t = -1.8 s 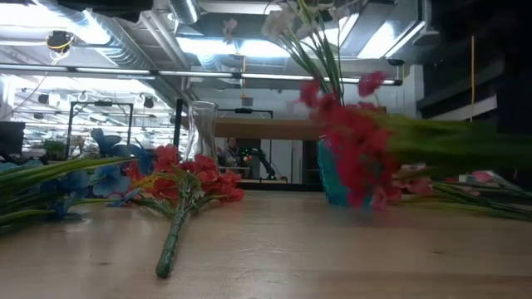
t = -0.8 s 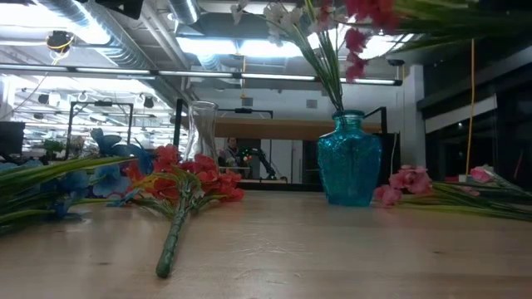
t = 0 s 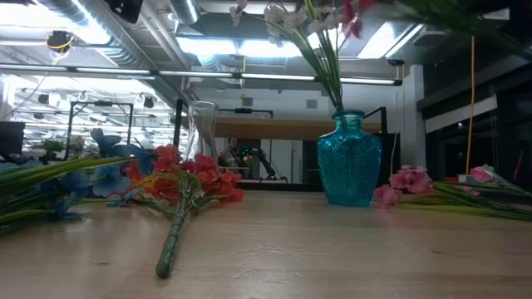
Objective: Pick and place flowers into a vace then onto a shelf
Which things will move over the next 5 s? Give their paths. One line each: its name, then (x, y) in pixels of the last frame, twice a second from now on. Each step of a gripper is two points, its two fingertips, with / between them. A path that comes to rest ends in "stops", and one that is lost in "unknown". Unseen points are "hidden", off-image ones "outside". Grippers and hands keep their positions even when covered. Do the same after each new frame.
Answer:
red flower bunch: (441, 17) (482, 31) (452, 20) (423, 14) (399, 25) (375, 36) (355, 44) (342, 48) (333, 47) (328, 47) (327, 49)
white flower bunch: (311, 45) (311, 45) (311, 45) (311, 45) (311, 45) (311, 45) (311, 46) (311, 49) (311, 56) (311, 61) (311, 63)
robot's right gripper: (455, 10)/(455, 10) outside outside outside outside outside outside (343, 6)/(343, 6) (331, 38)/(331, 39) (329, 64)/(330, 68) (344, 54)/(343, 60)

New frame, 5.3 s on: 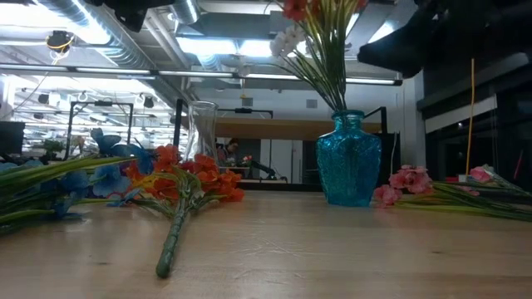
pink flower bunch: (452, 194) (452, 194) (452, 194) (452, 194) (452, 194) (452, 194) (452, 194) (450, 194) (446, 194) (444, 194) (443, 178)
robot's right gripper: (361, 47)/(358, 53) (380, 43)/(377, 50) (410, 67)/(409, 70) (483, 115)/(483, 115) (529, 134)/(528, 135) outside outside (523, 215)/outside (500, 222)/(518, 215) (504, 233)/(517, 229) (516, 222)/(517, 222)

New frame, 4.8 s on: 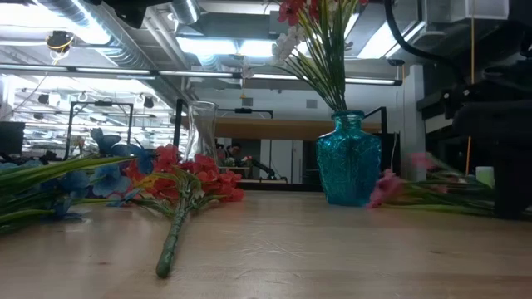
red flower bunch: (325, 50) (325, 50) (325, 50) (325, 50) (322, 50) (316, 50) stops
pink flower bunch: (442, 193) (443, 156) (444, 119) (441, 64) (423, 16) hidden hidden hidden (437, 18) (400, 37) (359, 40)
white flower bunch: (313, 66) (313, 66) (313, 66) (313, 66) (313, 66) (319, 67) (325, 67) (327, 67) (322, 67) stops
robot's right gripper: (509, 228)/(510, 228) (518, 194)/(519, 194) (527, 136)/(527, 136) (491, 90)/(491, 90) (464, 25)/(464, 25) outside outside outside outside outside outside

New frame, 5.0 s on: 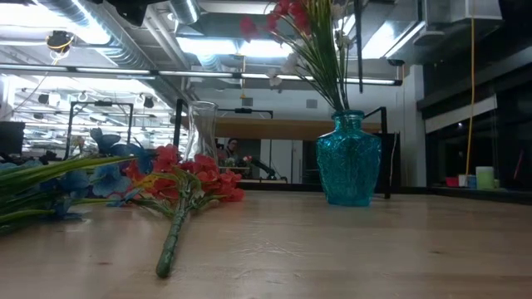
pink flower bunch: (359, 40) (359, 45) (359, 51) (358, 55) stops
robot's left gripper: outside outside outside outside outside outside outside outside outside (182, 12)/(182, 12) (171, 61)/(171, 61)
robot's right gripper: outside outside outside (353, 0)/(353, 0) (344, 23)/(344, 23) (341, 38)/(341, 41) (348, 54)/(347, 58) (366, 60)/(363, 66) (389, 58)/(385, 63) (413, 53)/(412, 54) (416, 58)/(414, 60)

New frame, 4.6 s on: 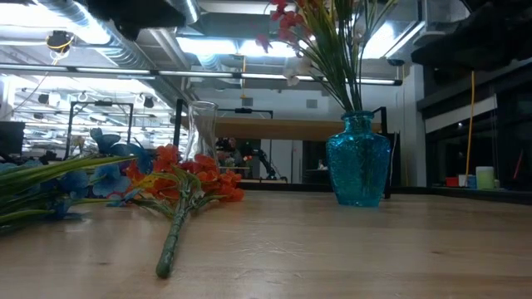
blue flower bunch: (68, 183) (68, 183) (68, 183) (68, 183) (68, 183) (68, 183) (68, 183) (70, 184) (76, 187) (81, 188) (81, 187)
robot's left gripper: (185, 24)/(185, 23) (155, 61)/(155, 61) (59, 46)/(59, 46) outside outside outside outside outside outside/(2, 225) outside/(16, 227) outside/(10, 221)
robot's right gripper: (414, 53)/(414, 54) (416, 60)/(414, 61) (419, 72)/(418, 73) (419, 75)/(418, 76) stops

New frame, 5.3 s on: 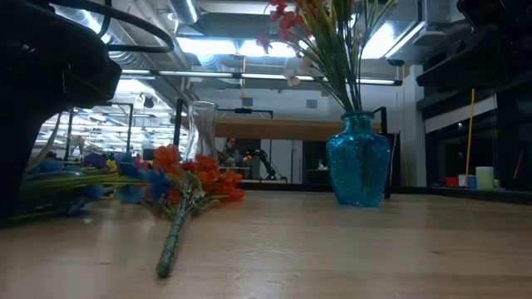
blue flower bunch: (80, 187) (78, 185) (78, 185) (78, 184) (81, 169) (90, 137) (87, 74) (79, 32) (63, 23) (83, 30) (103, 45)
orange flower bunch: (183, 191) (183, 191) (183, 191) (183, 191) (186, 192) (195, 194) (192, 193) stops
robot's left gripper: outside outside outside outside outside outside outside (16, 59)/(16, 58) outside (142, 12)/(142, 11) (143, 9)/(143, 8)
robot's right gripper: (420, 78)/(418, 79) (420, 79)/(418, 79) (420, 78)/(418, 79) (420, 78)/(418, 79) (420, 79)/(418, 79) (420, 79)/(418, 80) (420, 81)/(419, 82) (420, 81)/(419, 82) (420, 81)/(419, 81) (416, 63)/(414, 64) (417, 62)/(415, 63)

